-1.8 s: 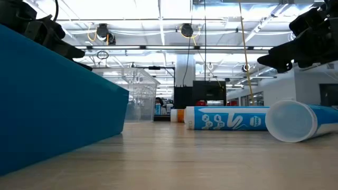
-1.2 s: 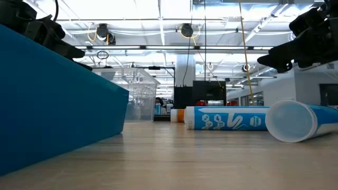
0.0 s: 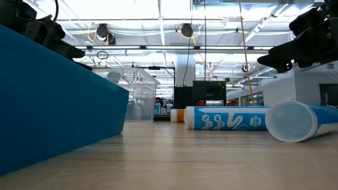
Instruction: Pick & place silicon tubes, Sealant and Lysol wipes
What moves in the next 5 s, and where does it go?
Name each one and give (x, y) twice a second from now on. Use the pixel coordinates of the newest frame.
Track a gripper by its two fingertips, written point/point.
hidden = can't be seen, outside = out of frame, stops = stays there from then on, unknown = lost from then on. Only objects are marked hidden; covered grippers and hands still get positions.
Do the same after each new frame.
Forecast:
robot's right gripper: (270, 63)/(260, 69) (270, 63)/(260, 69) (270, 63)/(260, 69) (270, 63)/(260, 69) (266, 47)/(259, 62) (265, 49)/(258, 62) (255, 44)/(256, 53) (252, 46)/(255, 54) (250, 48)/(253, 56) (232, 49)/(236, 48) (218, 88)/(220, 86)

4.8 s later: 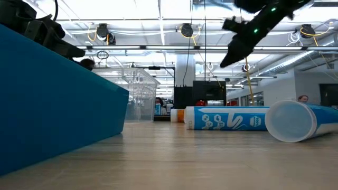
orange sealant tube: (230, 117) (230, 117) (229, 117) (217, 83) (205, 49) (198, 28) (198, 28) (196, 29) (193, 29) (193, 28) (184, 30)
robot's left gripper: (94, 69)/(86, 55) (94, 69)/(86, 55) (94, 69)/(86, 55) (94, 69)/(86, 55) (94, 69)/(87, 54) (97, 49)/(91, 35) (96, 34)/(86, 17) (105, 35)/(102, 17) (167, 17)/(169, 4) (195, 15)/(201, 1) (193, 12)/(196, 8)
robot's right gripper: (220, 68)/(223, 66) (220, 108)/(221, 107) (227, 126)/(227, 124) (212, 95)/(211, 94) (195, 45)/(194, 47) (192, 33)/(191, 36) (192, 33)/(191, 36) (190, 32)/(190, 35) (184, 33)/(184, 36) stops

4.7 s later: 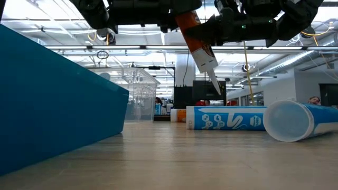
orange sealant tube: (193, 28) (171, 26) (116, 4) (48, 2) (28, 3) (24, 12) (20, 24) hidden hidden hidden hidden
robot's left gripper: (196, 14)/(201, 2) (177, 15)/(179, 12) outside outside (97, 1)/outside (73, 12)/outside (16, 48)/(45, 34) outside/(28, 55) outside/(27, 24) (64, 24)/outside (57, 40)/(58, 34)
robot's right gripper: (184, 33)/(184, 36) (184, 31)/(184, 38) (183, 29)/(186, 36) (183, 26)/(186, 34) (183, 26)/(186, 33) (183, 25)/(186, 34) (183, 26)/(186, 33) (183, 26)/(186, 34) (184, 28)/(186, 35) (184, 31)/(186, 38) (184, 32)/(186, 38)

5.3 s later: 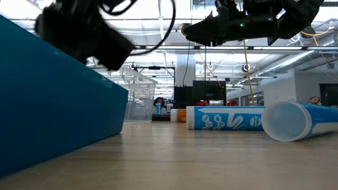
teal plastic bin: (37, 98) (34, 99) (34, 99) (34, 99) (35, 99) (49, 98) (55, 97) (63, 96) (72, 95) (50, 96) (35, 97)
robot's left gripper: (45, 84)/(45, 83) (60, 106)/(60, 106) (32, 37)/(32, 37) outside outside outside outside outside (32, 79)/(32, 79) outside outside

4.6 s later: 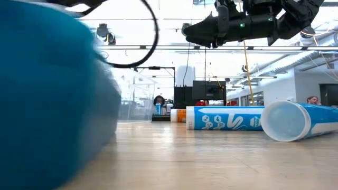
orange sealant tube: hidden hidden hidden hidden hidden hidden hidden hidden hidden (208, 69) (174, 36)
orange sealant tube: (207, 116) (207, 116) (207, 116) (207, 116) (207, 116) (207, 116) (207, 116) (207, 116) (203, 116) (196, 116) (189, 117)
robot's left gripper: outside outside (57, 70)/(56, 70) (141, 18)/(141, 18) (138, 47)/(137, 47) (139, 48)/(138, 45) (138, 53)/(135, 48) (137, 56)/(134, 50) (137, 56)/(135, 51) (137, 57)/(135, 52) (143, 38)/(142, 32)
robot's right gripper: (184, 33)/(186, 39) (184, 33)/(186, 40) (185, 38)/(187, 43) (190, 59)/(194, 59) (206, 71)/(213, 66) (219, 90)/(222, 85) (236, 113)/(238, 110) (239, 120)/(239, 116) (238, 106)/(238, 103) (209, 71)/(211, 70) (174, 45)/(176, 46)

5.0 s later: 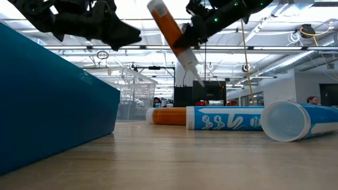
orange sealant tube: (174, 36) (171, 29) (172, 28) (173, 28) (174, 27) (174, 27) (161, 25) (129, 20) (97, 15) (64, 18) (31, 27)
orange sealant tube: (189, 117) (181, 117) (181, 117) (182, 117) stops
blue and white silicone tube: (306, 121) (305, 121) (307, 121) (308, 121) (304, 121) (299, 120) (299, 120) (300, 120) stops
robot's left gripper: (143, 38)/(142, 32) (157, 25)/(156, 20) (168, 21)/(169, 16) (170, 21)/(170, 13) (171, 15)/(171, 6) (176, 16)/(176, 8) (176, 15)/(176, 10) (166, 19)/(166, 13) (136, 10)/outside (103, 34)/(118, 15) (19, 31)/(61, 22)
robot's right gripper: (174, 45)/(176, 46) (171, 40)/(172, 42) (171, 40)/(173, 42) (170, 39)/(172, 42) (170, 39)/(172, 41) (170, 39)/(172, 41) (170, 39)/(172, 41) (173, 47)/(179, 48) (176, 52)/(182, 49) (176, 53)/(182, 49) (179, 56)/(183, 50)

